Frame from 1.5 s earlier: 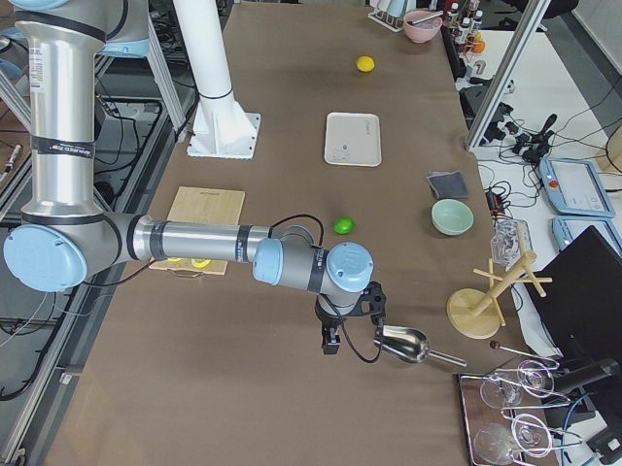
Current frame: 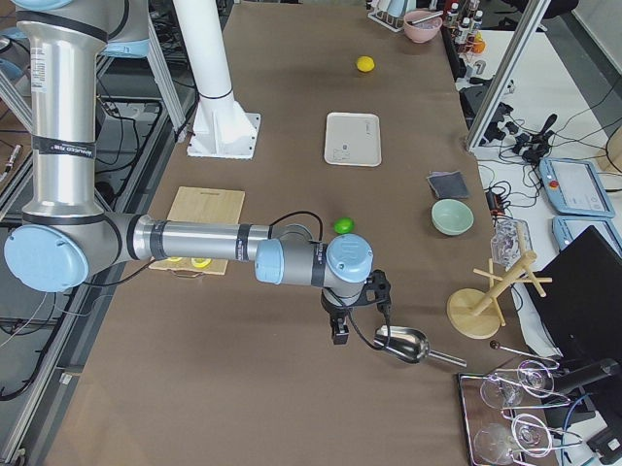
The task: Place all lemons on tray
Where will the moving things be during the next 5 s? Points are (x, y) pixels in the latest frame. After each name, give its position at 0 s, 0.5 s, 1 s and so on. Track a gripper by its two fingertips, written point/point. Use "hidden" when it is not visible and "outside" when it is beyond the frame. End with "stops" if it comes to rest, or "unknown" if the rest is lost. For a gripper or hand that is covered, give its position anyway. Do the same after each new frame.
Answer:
yellow lemon: (365, 64) (365, 64) (365, 64) (365, 64) (365, 64) (365, 64) (365, 64) (365, 64) (365, 65) (364, 68) (361, 80)
robot's left gripper: (366, 1)/(366, 9) (363, 16)/(361, 22) (364, 32)/(360, 36) (366, 44)/(360, 48) (362, 54)/(357, 58) (364, 58)/(358, 61) (363, 62)/(358, 66) (361, 64)/(356, 68) (359, 66)/(355, 70) (360, 67)/(357, 71) (360, 76)/(358, 79)
robot's right gripper: (331, 297)/(337, 331) (332, 281)/(342, 312) (338, 256)/(351, 283) (341, 244)/(353, 269) stops

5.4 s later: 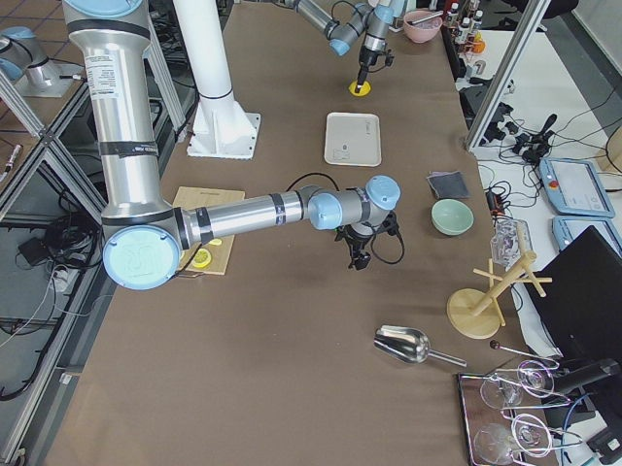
yellow lemon: (360, 88) (355, 104) (352, 116) (352, 121) (352, 124) (352, 124) (352, 124) (352, 124) (352, 124) (352, 124) hidden
green lime: (343, 226) (343, 226) (343, 226) (343, 226) (343, 226) (343, 226) (343, 226) (343, 226) (343, 225) (344, 213) (348, 182)
robot's left gripper: (353, 90)/(352, 94) (348, 110)/(348, 116) (344, 116)/(344, 122) (354, 107)/(355, 114) (369, 84)/(372, 90) (379, 57)/(381, 64) (381, 36)/(378, 44) stops
robot's right gripper: (338, 241)/(350, 266) (337, 241)/(350, 266) (338, 240)/(351, 265) (338, 238)/(350, 263) (340, 234)/(352, 259) (344, 215)/(352, 239) (341, 199)/(346, 221) (337, 208)/(342, 228) (335, 215)/(340, 233) (337, 212)/(340, 223) (343, 178)/(344, 189)

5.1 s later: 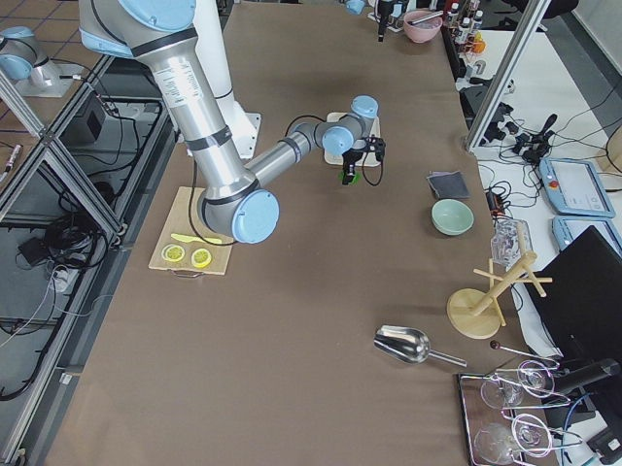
green lime: (349, 177) (352, 153) stops
robot's left gripper: (380, 34)/(377, 43) (380, 34)/(377, 43) (379, 35)/(376, 44) (379, 35)/(376, 44) (380, 35)/(376, 43) (379, 23)/(375, 32) (375, 5)/(371, 14) outside outside stops
robot's right gripper: (344, 172)/(345, 183) (349, 150)/(348, 159) (351, 143)/(351, 158) (359, 144)/(360, 161) (377, 155)/(377, 175) (382, 195)/(383, 219) (367, 249)/(373, 277) (346, 299)/(352, 333) (338, 318)/(340, 355) stops

